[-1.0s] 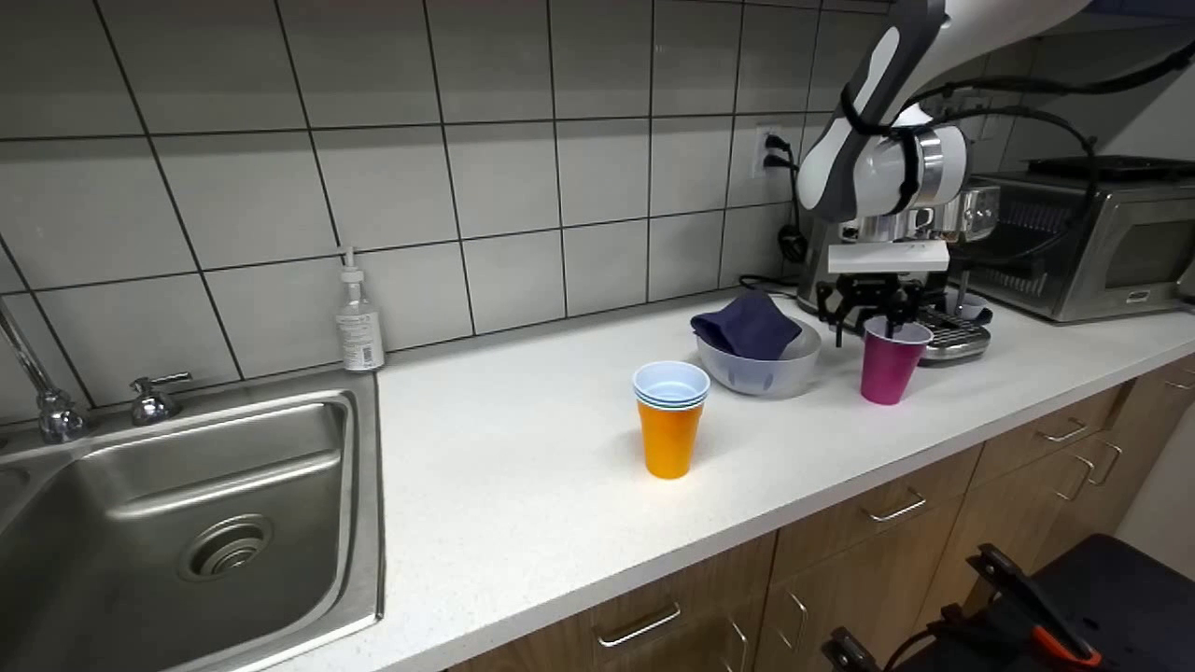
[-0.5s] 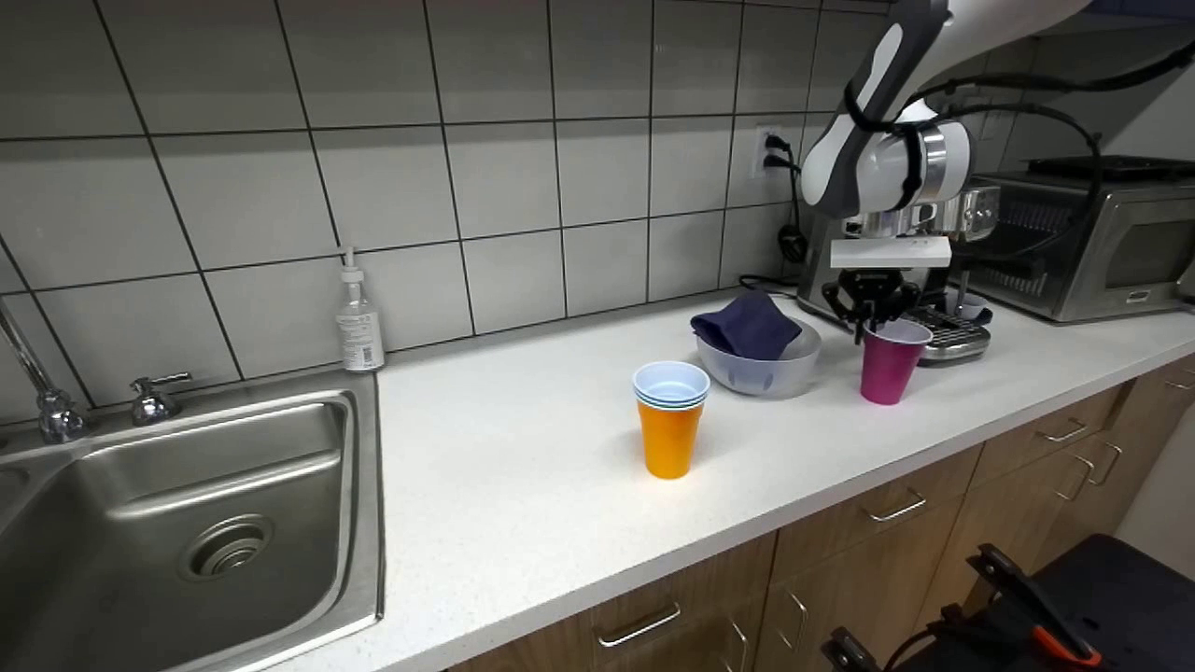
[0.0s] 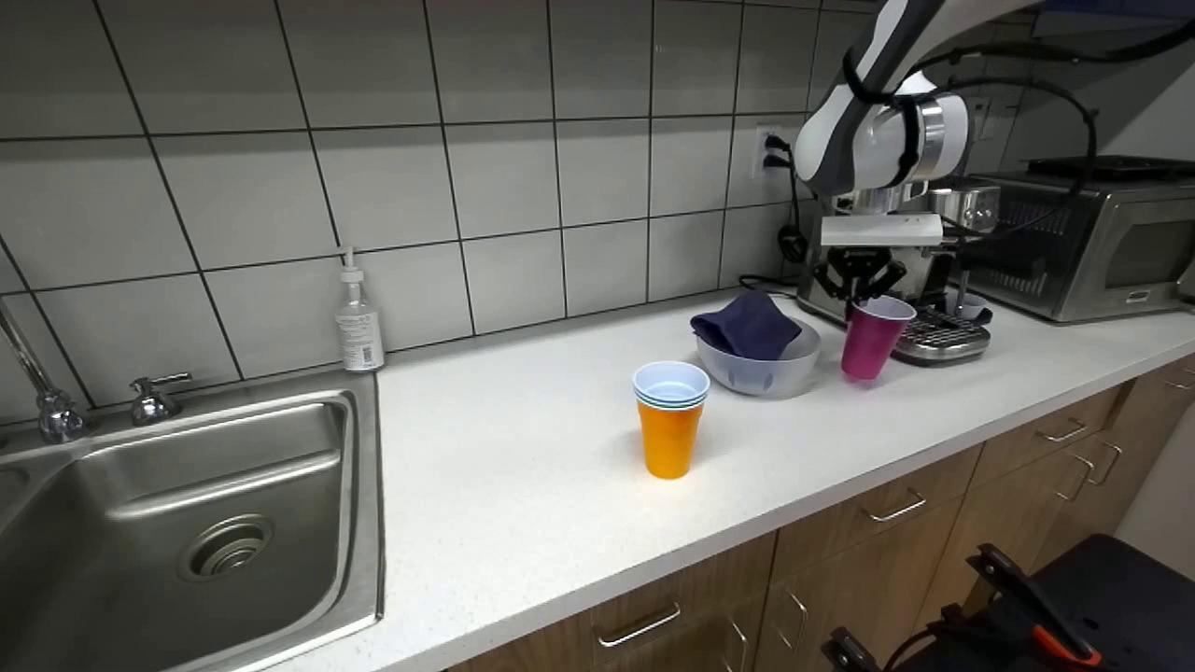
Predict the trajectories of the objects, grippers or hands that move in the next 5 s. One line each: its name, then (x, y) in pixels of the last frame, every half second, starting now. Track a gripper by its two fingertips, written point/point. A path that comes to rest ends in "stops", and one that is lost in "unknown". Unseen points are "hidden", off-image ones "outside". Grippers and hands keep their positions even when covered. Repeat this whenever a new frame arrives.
magenta plastic cup: (874, 338) (830, 313) (786, 289) (747, 273) (720, 276) (693, 279) (683, 295) (686, 314) (687, 327) (684, 339) (682, 347)
gripper: (854, 320)/(851, 320) (808, 288)/(805, 288) (760, 262)/(757, 262) (719, 248)/(716, 249) (687, 249)/(684, 249) (662, 255)/(659, 256) (653, 274)/(650, 275) (657, 296)/(654, 298) (661, 310)/(658, 312) (656, 324)/(653, 326) (654, 334)/(651, 336)

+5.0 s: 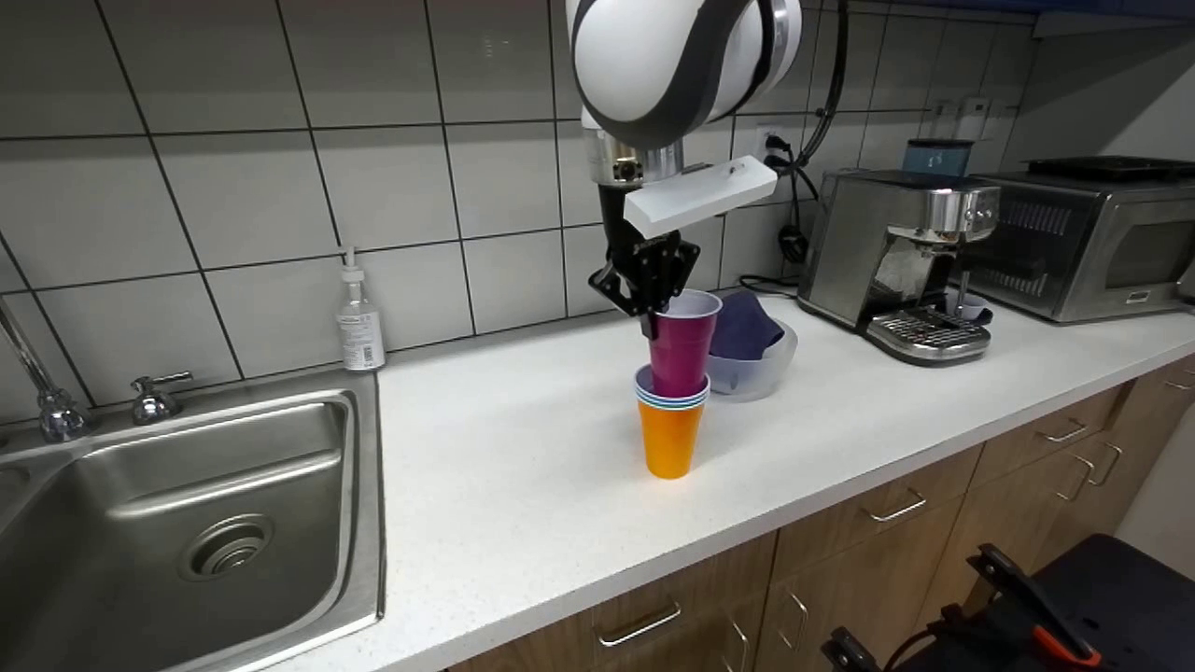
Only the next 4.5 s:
magenta plastic cup: (682, 347) (675, 358) (671, 367) (669, 372) (670, 409) stops
gripper: (654, 334)/(651, 336) (647, 346)/(645, 348) (644, 358)/(641, 360) (640, 364)/(638, 366) (653, 358)/(626, 376) (666, 340)/(611, 373) (671, 324)/(612, 350) (684, 292)/(622, 310) (692, 261)/(630, 274) (693, 260)/(630, 272)

